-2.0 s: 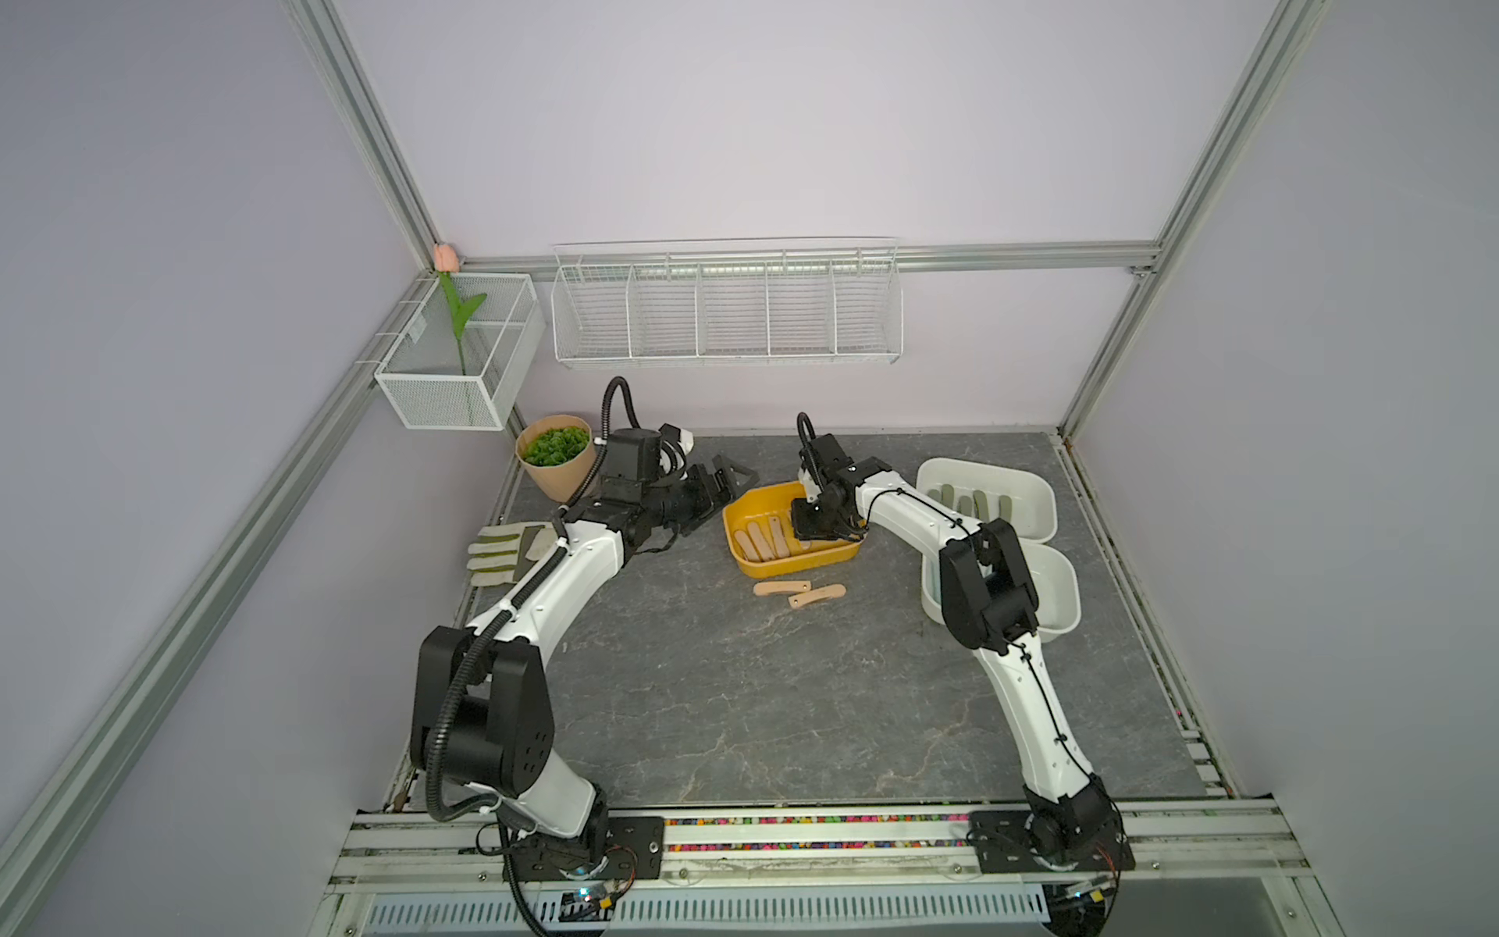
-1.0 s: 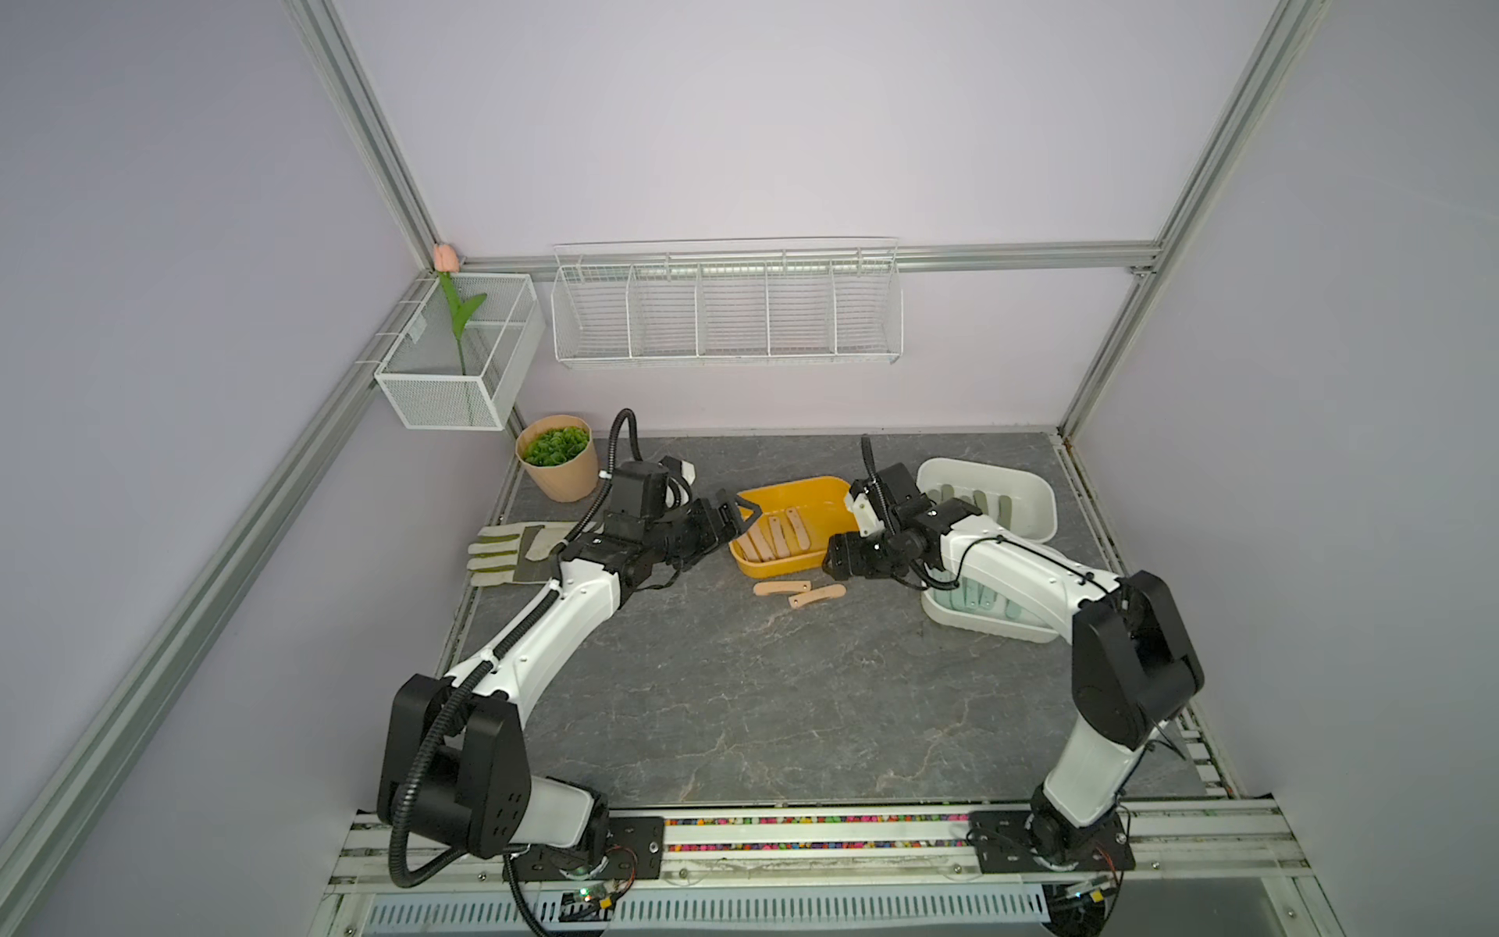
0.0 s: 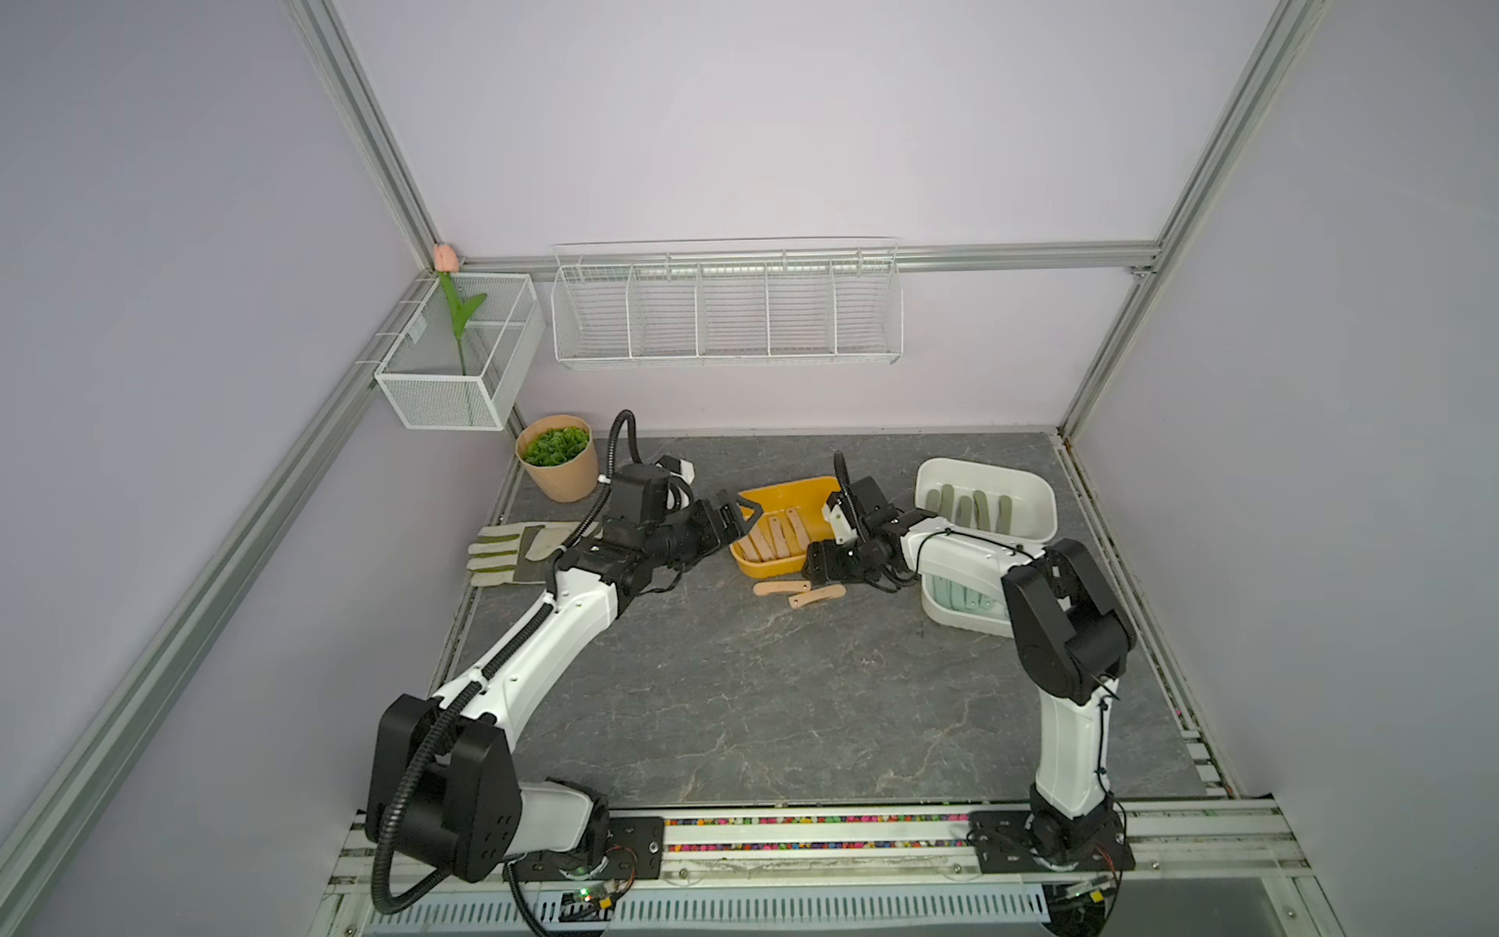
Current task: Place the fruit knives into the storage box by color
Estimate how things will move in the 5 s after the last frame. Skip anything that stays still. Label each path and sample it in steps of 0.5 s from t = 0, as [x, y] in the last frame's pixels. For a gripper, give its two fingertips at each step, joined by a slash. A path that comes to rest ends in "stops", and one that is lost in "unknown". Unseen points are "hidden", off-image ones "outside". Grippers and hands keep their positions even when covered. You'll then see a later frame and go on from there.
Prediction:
peach fruit knife: [817, 595] [817, 595] [817, 595] [815, 595] [815, 595] [819, 599] [834, 584] [853, 550] [820, 511] hidden hidden
robot's left gripper: [719, 537]/[760, 510] [720, 534]/[760, 507] [720, 533]/[761, 506] [723, 531]/[763, 505] [723, 530]/[763, 504] [724, 530]/[764, 504] [724, 530]/[764, 504] [728, 523]/[768, 497] [740, 515]/[781, 490] stops
robot's right gripper: [803, 573]/[838, 573] [794, 590]/[828, 587] [795, 628]/[828, 620] [812, 634]/[838, 624] [812, 631]/[836, 621] [817, 627]/[827, 622] [847, 653]/[857, 649] [855, 568]/[867, 566] [817, 530]/[828, 528] stops

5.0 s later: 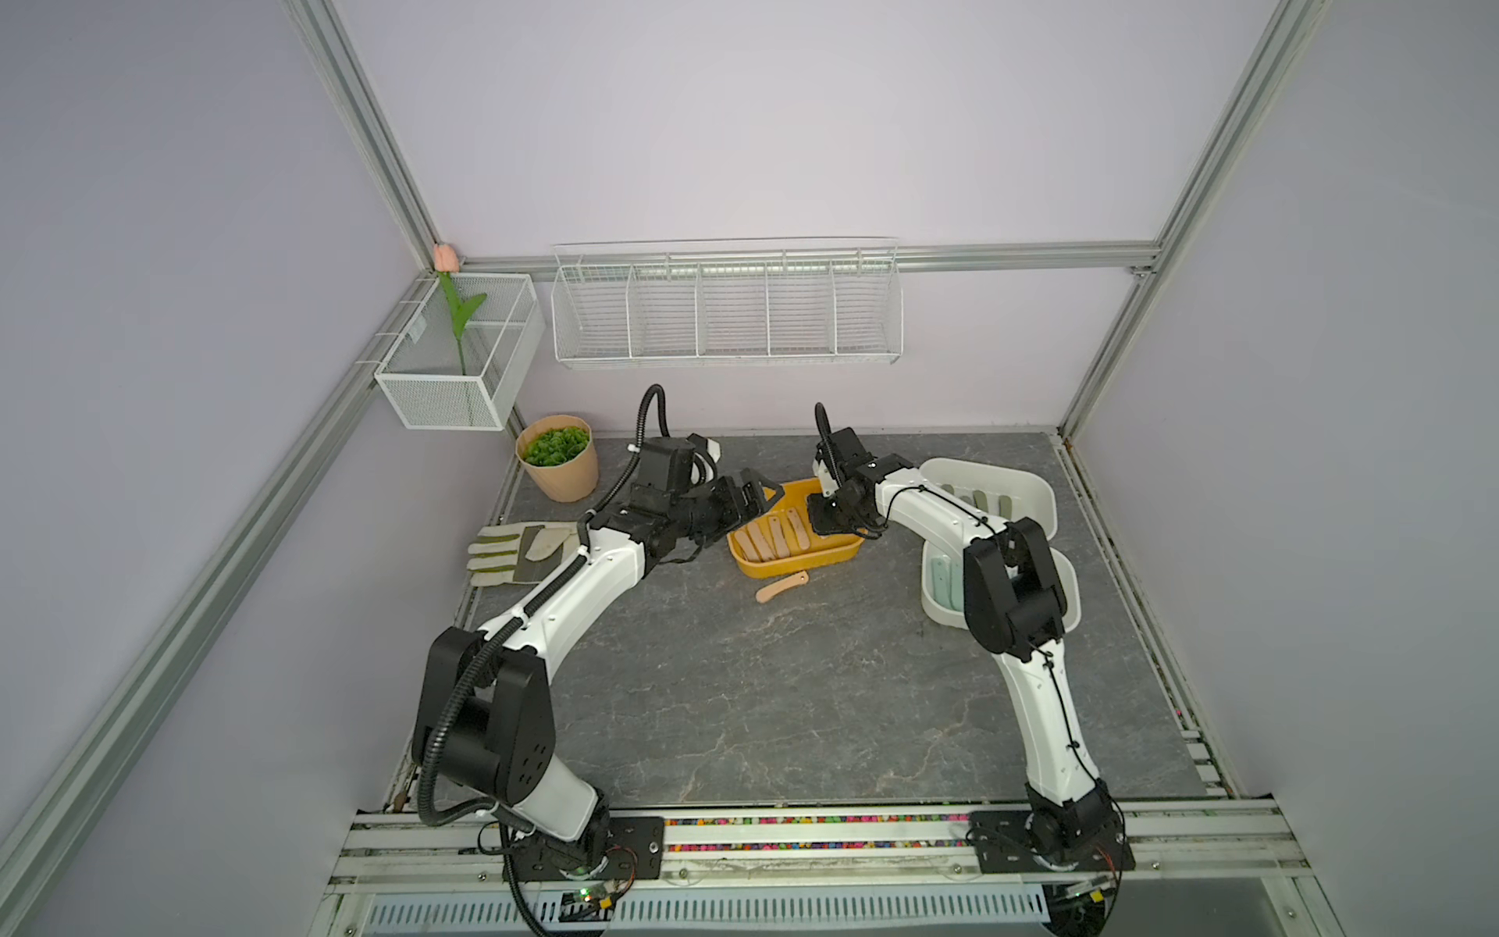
robot's left gripper: [742, 518]/[782, 492] [742, 519]/[782, 493] [741, 521]/[782, 496] [741, 561]/[788, 540] [747, 588]/[797, 573] [749, 590]/[799, 579] [766, 596]/[816, 590] [793, 613]/[844, 611] [758, 550]/[810, 541] [702, 539]/[752, 522] [700, 542]/[748, 525]
robot's right gripper: [815, 526]/[825, 525] [812, 528]/[824, 527] [811, 525]/[827, 525] [822, 517]/[854, 519] [842, 572]/[889, 573] [853, 588]/[901, 591] [852, 592]/[900, 595] [865, 593]/[914, 599] [847, 589]/[891, 595] [801, 605]/[846, 604] [793, 613]/[834, 609]

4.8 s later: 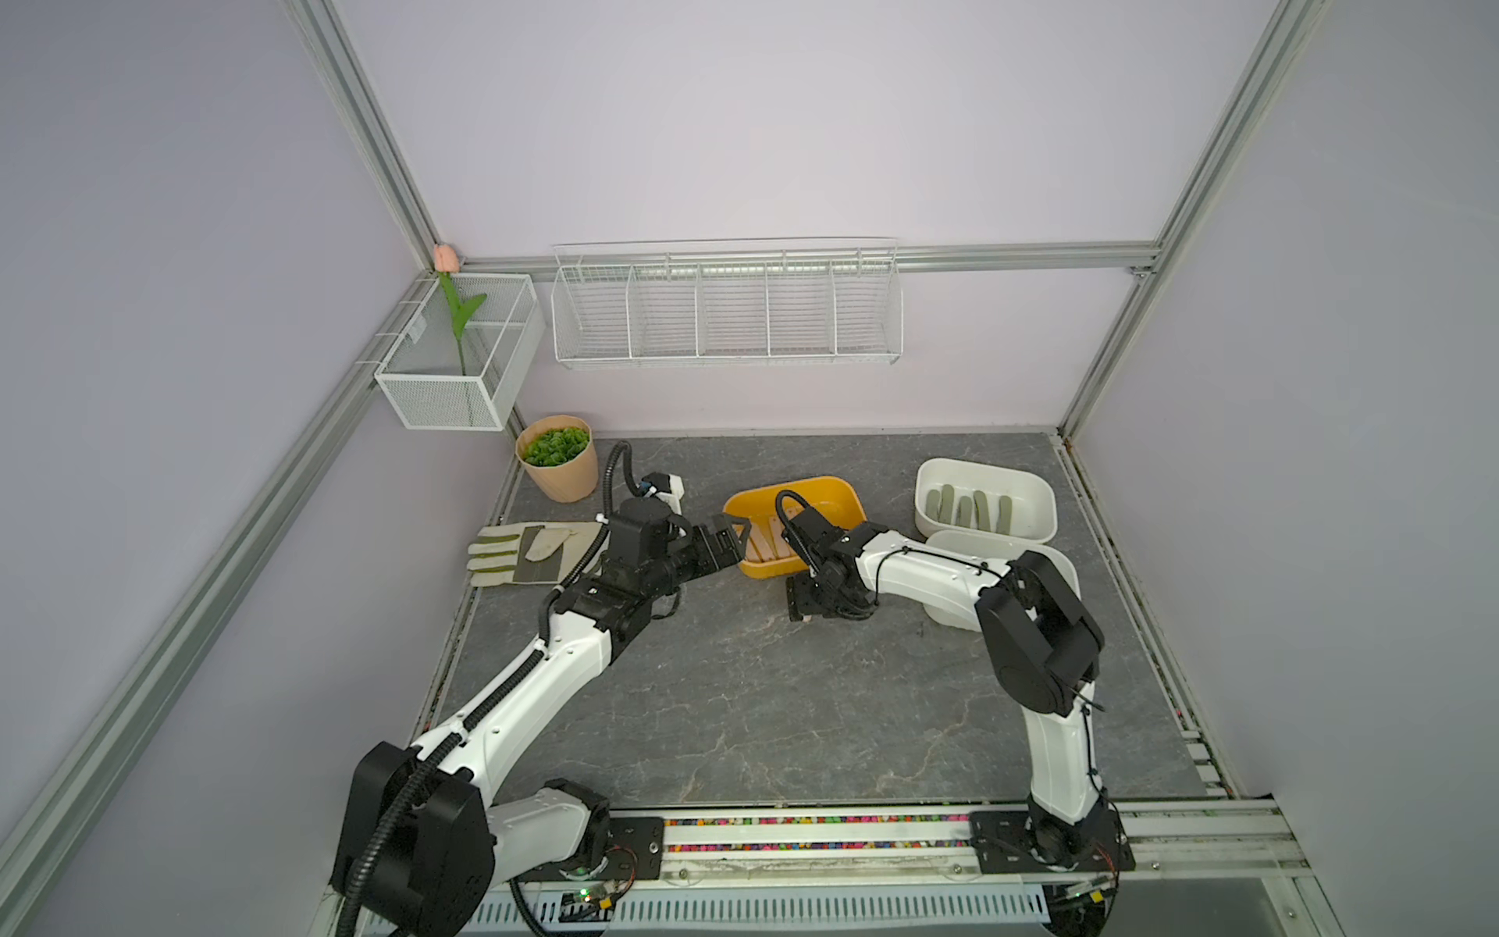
peach fruit knife: [808, 595] hidden hidden hidden [847, 563] [842, 492] [829, 493] hidden [834, 522] stops
robot's left gripper: [699, 542]/[748, 524] [700, 542]/[748, 525] [704, 546]/[751, 528] [708, 550]/[754, 530] [718, 525]/[762, 504] [715, 511]/[760, 492] [708, 511]/[753, 491] [712, 510]/[755, 490] [714, 506]/[755, 486] [711, 501]/[750, 479] [706, 499]/[745, 477]
robot's right gripper: [795, 611]/[839, 609] [801, 613]/[832, 609] [815, 613]/[828, 611] [838, 634]/[850, 633] [853, 589]/[866, 588] [836, 520]/[848, 518] stops

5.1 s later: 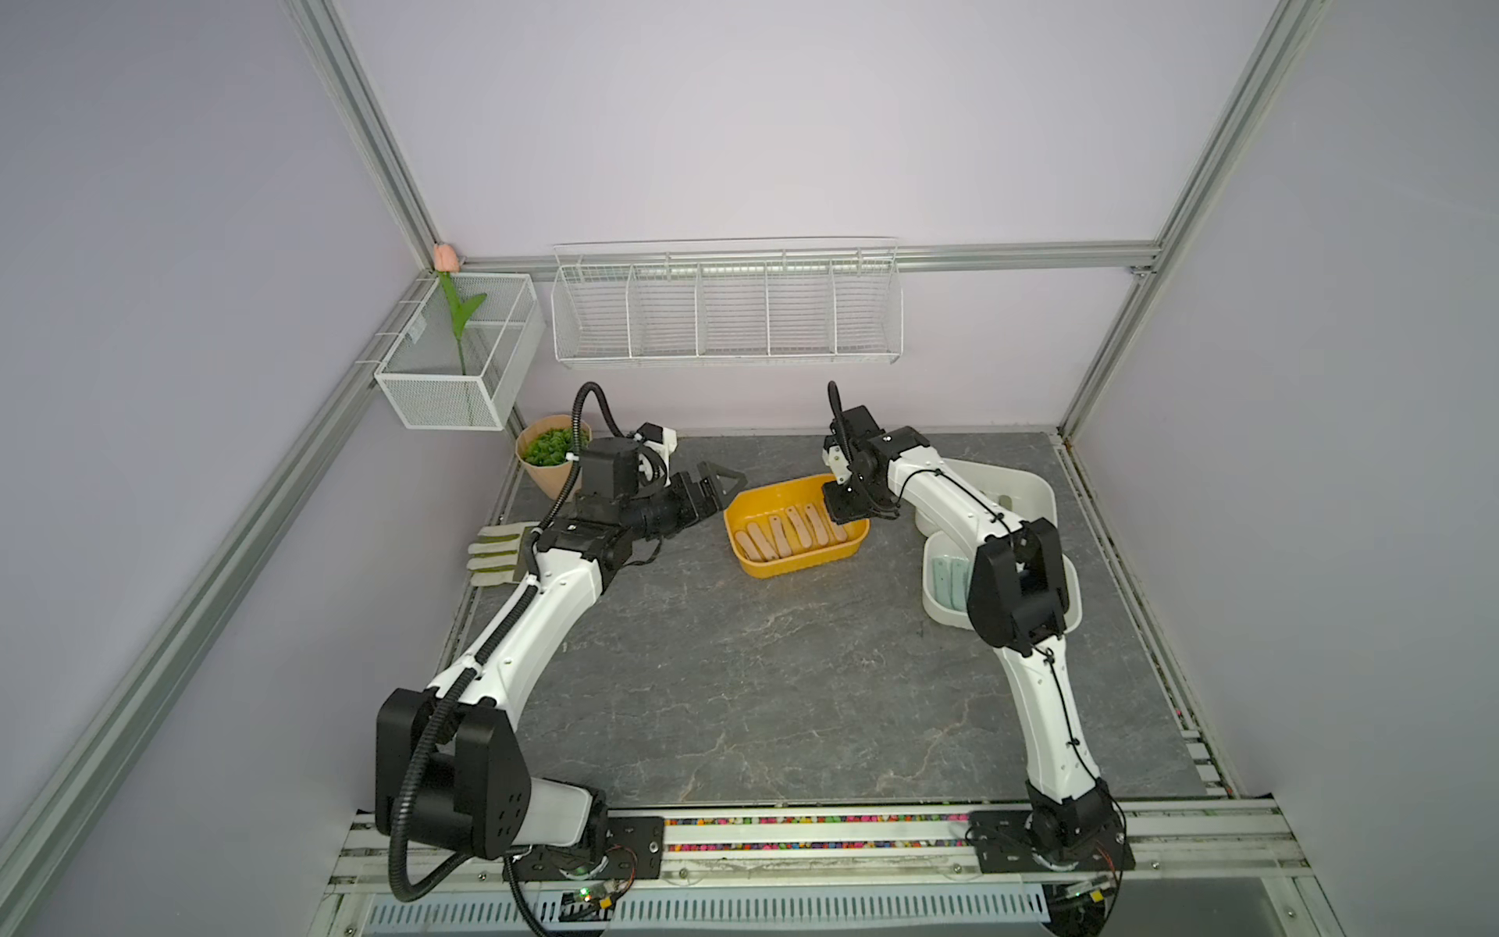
robot's left gripper: [705, 503]/[744, 480] [693, 540]/[733, 516] [693, 555]/[734, 529] [687, 549]/[729, 520] [688, 544]/[732, 512] [678, 532]/[727, 505] [612, 550]/[671, 531] [570, 572]/[636, 555] [547, 582]/[609, 562] [551, 577]/[611, 559] [553, 561]/[613, 545]
robot's right gripper: [832, 517]/[847, 514] [850, 530]/[872, 528] [860, 552]/[903, 550] [866, 557]/[918, 558] [874, 533]/[927, 536] [887, 571]/[940, 575] [912, 573]/[962, 576] [976, 572]/[1030, 584] [1013, 563]/[1067, 580] [1002, 560]/[1055, 571] [984, 555]/[1035, 559]

